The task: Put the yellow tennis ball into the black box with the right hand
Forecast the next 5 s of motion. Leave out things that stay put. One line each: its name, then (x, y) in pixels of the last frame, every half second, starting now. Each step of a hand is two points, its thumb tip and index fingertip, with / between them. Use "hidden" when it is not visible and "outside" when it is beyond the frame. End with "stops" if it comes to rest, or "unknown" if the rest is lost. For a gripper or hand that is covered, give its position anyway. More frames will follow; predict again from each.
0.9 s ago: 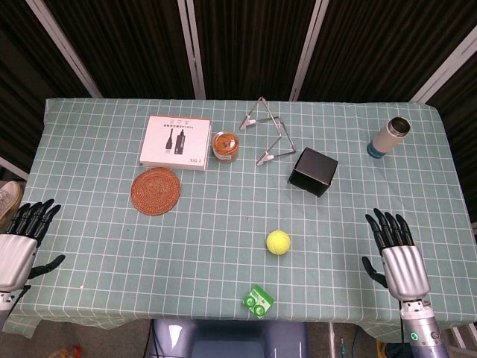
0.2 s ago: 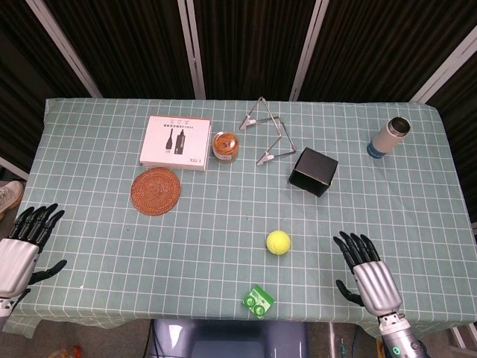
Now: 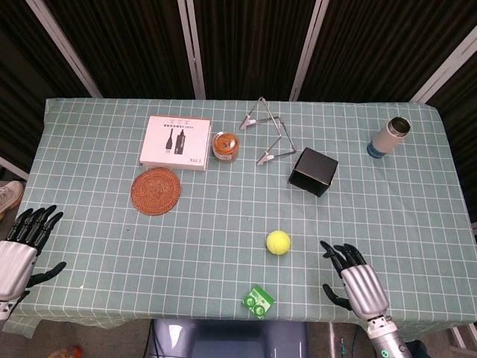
yellow tennis ball: (278, 242) (278, 242) (278, 242) (278, 242) (279, 236) (282, 228) (284, 218) (285, 214) (285, 212) (293, 205) (302, 196)
left robot hand: (65, 263)/(62, 213) (67, 266)/(66, 216) (63, 263)/(59, 213) (60, 260)/(55, 209) (57, 258)/(50, 208) (58, 258)/(51, 207) (59, 257)/(53, 206) (59, 255)/(53, 204) (58, 253)/(52, 202) (59, 252)/(54, 201) (61, 250)/(56, 199)
right robot hand: (324, 285)/(321, 242) (291, 286)/(284, 279) (268, 288)/(260, 278) (259, 282)/(249, 261) (262, 275)/(254, 244) (267, 267)/(260, 234) (272, 258)/(265, 225) (268, 256)/(262, 224) (267, 247)/(262, 215) (276, 240)/(271, 208) (285, 230)/(280, 200)

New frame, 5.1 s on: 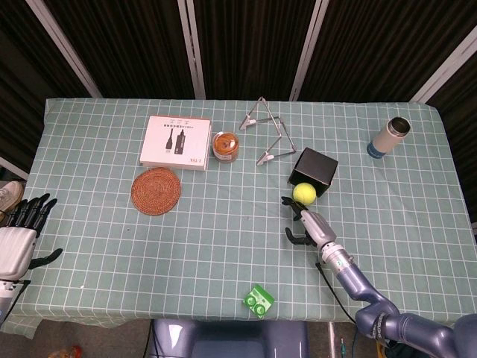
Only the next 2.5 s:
yellow tennis ball: (304, 194) (312, 184) (310, 176) stops
left robot hand: (62, 250)/(56, 199) (62, 248)/(57, 198) (61, 248)/(56, 198) (62, 248)/(57, 198) (62, 254)/(56, 204) (61, 263)/(56, 212)
right robot hand: (287, 228)/(282, 198) (296, 216)/(291, 186) (300, 213)/(296, 183) (302, 214)/(299, 183) (306, 234)/(301, 199) (337, 253)/(336, 214)

